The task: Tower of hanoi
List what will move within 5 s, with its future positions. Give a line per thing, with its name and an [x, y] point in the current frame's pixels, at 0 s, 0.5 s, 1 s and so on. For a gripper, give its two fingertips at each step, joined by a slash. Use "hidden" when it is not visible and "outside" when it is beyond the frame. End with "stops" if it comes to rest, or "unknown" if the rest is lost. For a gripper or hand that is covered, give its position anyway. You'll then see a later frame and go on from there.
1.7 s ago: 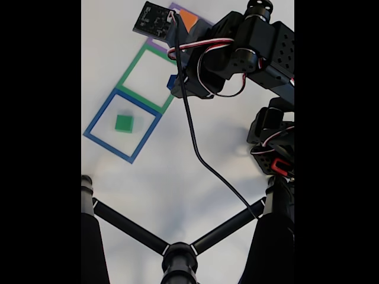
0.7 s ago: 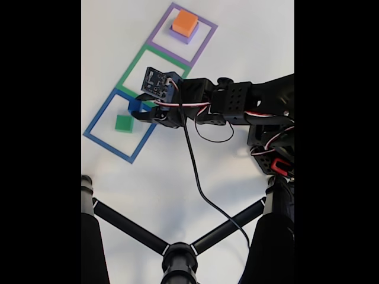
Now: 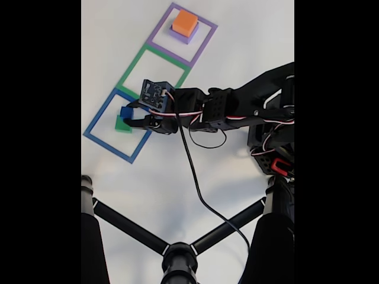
black robot gripper: [124, 120]/[127, 106] [122, 122]/[125, 108] [120, 123]/[123, 109] [120, 125]/[123, 111] [116, 128]/[120, 108] [113, 105]/[117, 85] [170, 51]/[174, 37] [210, 15]/[219, 5] [210, 18]/[225, 7] [194, 28]/[224, 13] [181, 34]/[218, 13]

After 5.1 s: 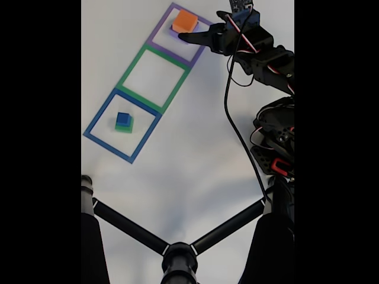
orange block: [185, 23] [185, 23] [185, 23] [185, 23] [184, 23] [183, 24] [183, 25] [176, 21] [179, 12] [199, 27] [189, 52]
black robot gripper: [178, 35]/[217, 12] [175, 37]/[212, 13] [165, 36]/[201, 10] [162, 36]/[195, 11] [160, 34]/[190, 12] [165, 34]/[190, 16] [170, 33]/[191, 20] [165, 30]/[185, 17] [169, 22]/[190, 7] [189, 43]/[213, 20] [182, 68]/[202, 42]

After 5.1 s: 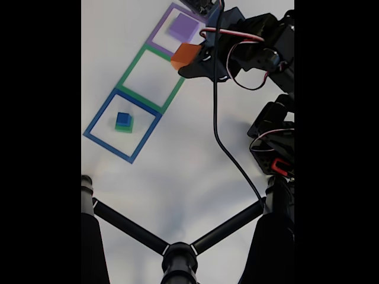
orange block: [186, 57] [166, 75] [158, 73] [160, 75] stops
black robot gripper: [179, 72]/[198, 47] [159, 86]/[175, 65] [151, 83]/[168, 64] [152, 85]/[167, 66] [151, 85]/[167, 66] [148, 83]/[164, 63] [147, 63]/[158, 48] [177, 75]/[180, 63] [185, 88]/[188, 76] [160, 105]/[164, 90] [141, 130]/[149, 99]

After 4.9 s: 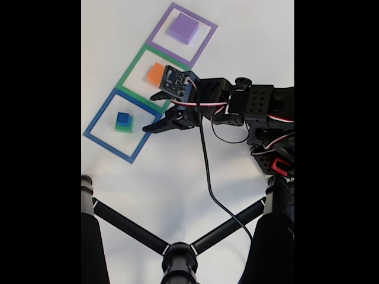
small blue cube: [124, 120] [124, 120] [124, 120] [124, 120] [124, 120] [124, 120] [122, 113] [131, 90] [162, 57] [198, 27] [204, 27]
black robot gripper: [143, 129]/[150, 98] [136, 135]/[143, 102] [122, 133]/[129, 101] [117, 135]/[123, 105] [115, 133]/[119, 110] [116, 127]/[119, 111] [114, 119]/[118, 105] [124, 99]/[130, 83] [156, 67]/[165, 51] [191, 35]/[203, 20] [198, 33]/[210, 21]

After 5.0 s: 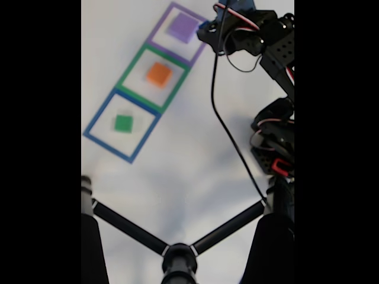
small blue cube: [204, 27] [196, 19] [194, 20] [192, 21] [189, 22] [187, 22] stops
black robot gripper: [198, 33]/[210, 21] [185, 22]/[200, 13] [185, 22]/[198, 14] [182, 23]/[196, 14] [180, 23]/[193, 15] [177, 24]/[190, 15] [171, 26]/[188, 15] [177, 28]/[191, 17] [191, 34]/[199, 25] [204, 46]/[210, 39] [207, 56]/[212, 48]

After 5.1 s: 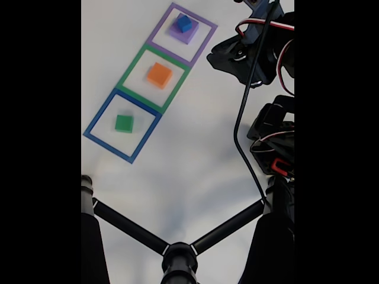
green block: [124, 124] [124, 124] [124, 124] [124, 124] [124, 124] [124, 124] [124, 124] [124, 124] [123, 121] [121, 118] [140, 93]
black robot gripper: [207, 57]/[212, 50] [189, 85]/[197, 70] [157, 118]/[165, 89] [138, 136]/[145, 100] [129, 143]/[134, 104] [124, 145]/[128, 106] [120, 143]/[124, 109] [115, 140]/[119, 112] [111, 132]/[115, 111] [109, 127]/[113, 108] [130, 105]/[137, 83]

